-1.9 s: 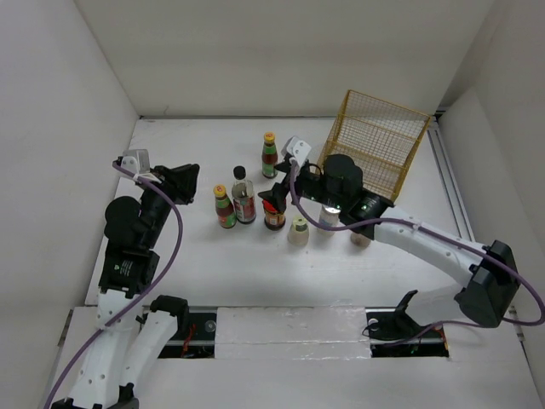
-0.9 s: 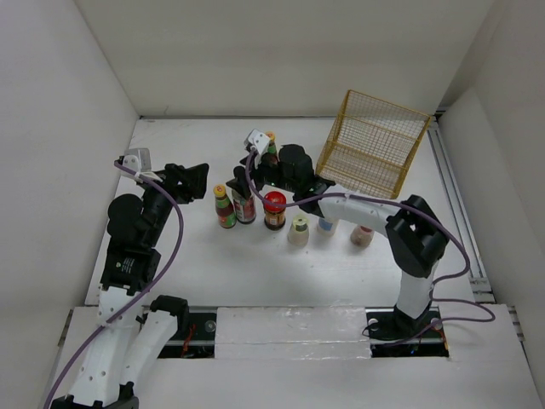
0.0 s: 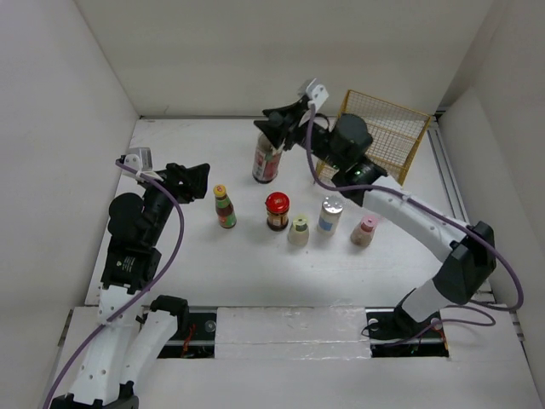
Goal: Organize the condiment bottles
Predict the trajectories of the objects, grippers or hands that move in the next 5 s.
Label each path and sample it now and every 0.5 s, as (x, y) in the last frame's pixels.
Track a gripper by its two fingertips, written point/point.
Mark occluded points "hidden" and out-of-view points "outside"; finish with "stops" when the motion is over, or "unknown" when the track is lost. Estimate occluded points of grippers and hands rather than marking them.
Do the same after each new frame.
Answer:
tall black-capped bottle: (268, 153) (344, 96) (366, 84) (360, 113) (357, 124) (358, 123) stops
yellow-capped green-label sauce bottle: (269, 157) (269, 157) (269, 157) (269, 157) (269, 157) (269, 157) (269, 157) (285, 147) (335, 115) (386, 83) (396, 92)
robot's right gripper: (256, 117)/(264, 109) (349, 27)/(361, 24) (368, 33)/(379, 32) (362, 68)/(372, 68) (353, 90)/(372, 90) (328, 71)/(345, 66) (268, 150)/(287, 134) (262, 141)/(268, 136) (289, 112)/(298, 106) (396, 61)/(409, 59) (405, 76)/(416, 76)

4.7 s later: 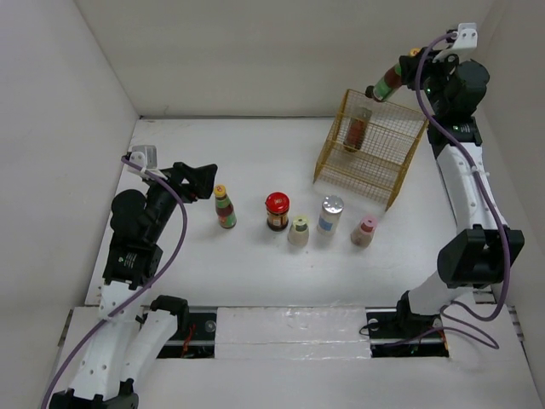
yellow-capped green-label sauce bottle: (394, 78) (397, 98) (390, 114) (379, 130) (376, 139) stops
yellow-capped green-label sauce bottle: (225, 208) (225, 208) (225, 208) (225, 208) (225, 208) (225, 208) (225, 208) (225, 208) (225, 207) (265, 169) (333, 118)
robot's left gripper: (188, 165)/(215, 164) (188, 165)/(216, 164) (189, 165)/(216, 164) (188, 165)/(216, 165) (189, 165)/(216, 165) (190, 165)/(217, 165) (186, 165)/(214, 163) (174, 171)/(200, 161) (177, 171)/(203, 162) stops
robot's right gripper: (404, 55)/(416, 55) (404, 80)/(415, 79) (401, 82)/(412, 82) (381, 108)/(392, 107) (378, 118)/(388, 118) (377, 98)/(399, 98) (258, 162)/(269, 140) (224, 206)/(229, 181) (210, 197)/(213, 187) (244, 153)/(249, 146) (338, 98)/(348, 96)

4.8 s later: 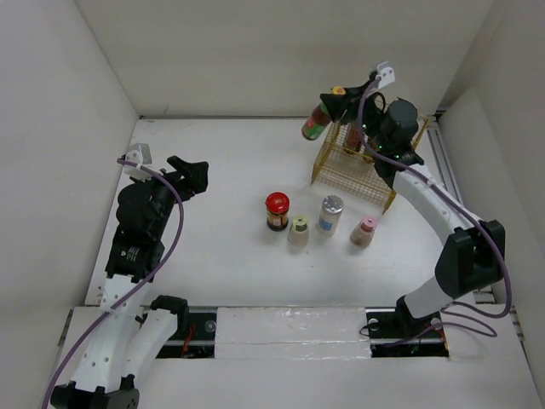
yellow-capped green-label sauce bottle: (322, 116) (353, 121) (346, 139) (344, 144) stops
silver-lidded white shaker: (330, 216) (330, 216) (330, 216) (330, 216) (330, 216) (330, 216) (330, 216) (352, 174) (372, 141) (368, 143) (361, 152)
robot's left gripper: (179, 170)/(205, 162) (180, 170)/(206, 162) (180, 169)/(206, 161) (181, 169)/(207, 161) (182, 169)/(208, 161) (194, 167)/(204, 164) (190, 168)/(212, 163) stops
robot's right gripper: (320, 94)/(329, 90) (351, 96)/(362, 94) (348, 105)/(359, 103) (336, 122)/(350, 121) (337, 112)/(353, 110) (318, 174)/(347, 170) (318, 203)/(344, 198) (332, 177)/(353, 174) (377, 126)/(399, 128) (361, 130)/(380, 131) (355, 142)/(373, 143)

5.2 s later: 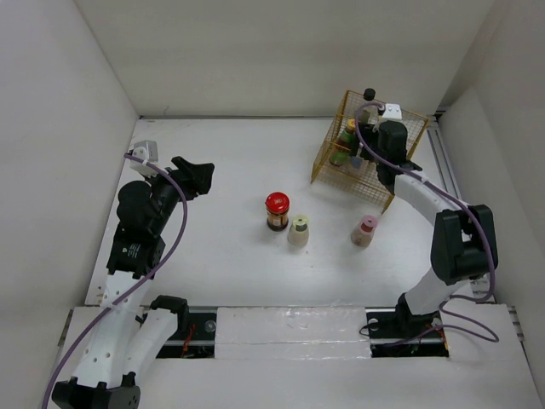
red-lidded jar: (277, 211) (277, 211) (277, 211) (278, 210) (298, 194) (369, 145) (400, 145) (386, 156) (380, 161) stops
robot's right gripper: (352, 141)/(375, 142) (319, 127)/(342, 122) (265, 200)/(286, 183) (266, 212)/(285, 197) (277, 190)/(296, 178) (369, 134)/(394, 135) (394, 133)/(418, 136) (383, 142)/(405, 144) (375, 149)/(397, 152) (388, 119)/(403, 121) (280, 201)/(304, 185)

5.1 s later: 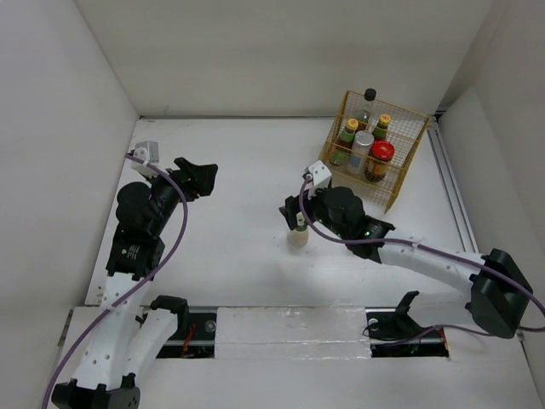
cream shaker with pale green cap: (298, 231) (298, 231) (313, 165) (338, 152) (334, 165) stops
pink-capped spice shaker: hidden (364, 232) (364, 232) (364, 232) (364, 232) (364, 232) (364, 232) (364, 230) (371, 210) (384, 164) (387, 166)
robot's left gripper: (190, 168)/(215, 164) (190, 168)/(215, 165) (190, 168)/(215, 165) (191, 168)/(216, 164) (192, 168)/(217, 164) (192, 168)/(217, 164) (195, 168)/(220, 164) (202, 171)/(227, 167) (204, 173)/(229, 168) (214, 177)/(237, 173) (220, 173)/(243, 169)
robot's right gripper: (280, 206)/(305, 191) (291, 222)/(303, 216) (308, 156)/(323, 152) (332, 141)/(347, 140) (327, 152)/(342, 150) (322, 152)/(344, 149) (345, 188)/(371, 187) (354, 217)/(379, 217) (365, 196)/(382, 196) (381, 157)/(398, 157) (385, 153)/(402, 154)

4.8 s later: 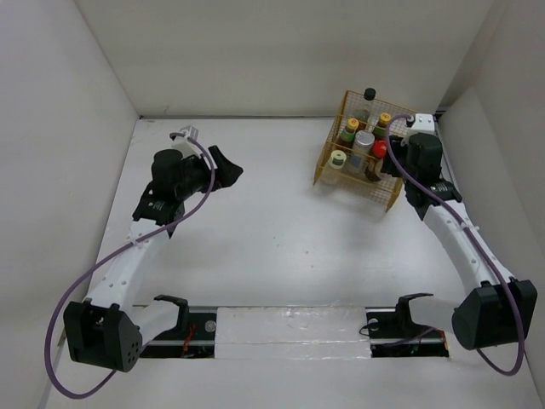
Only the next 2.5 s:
pink-capped spice shaker: (387, 166) (387, 166) (386, 170) (383, 175) stops
robot's right gripper: (385, 156)/(402, 157) (384, 166)/(400, 167) (384, 165)/(400, 166) (381, 166)/(396, 167) (375, 167)/(403, 171) (333, 161)/(362, 149)

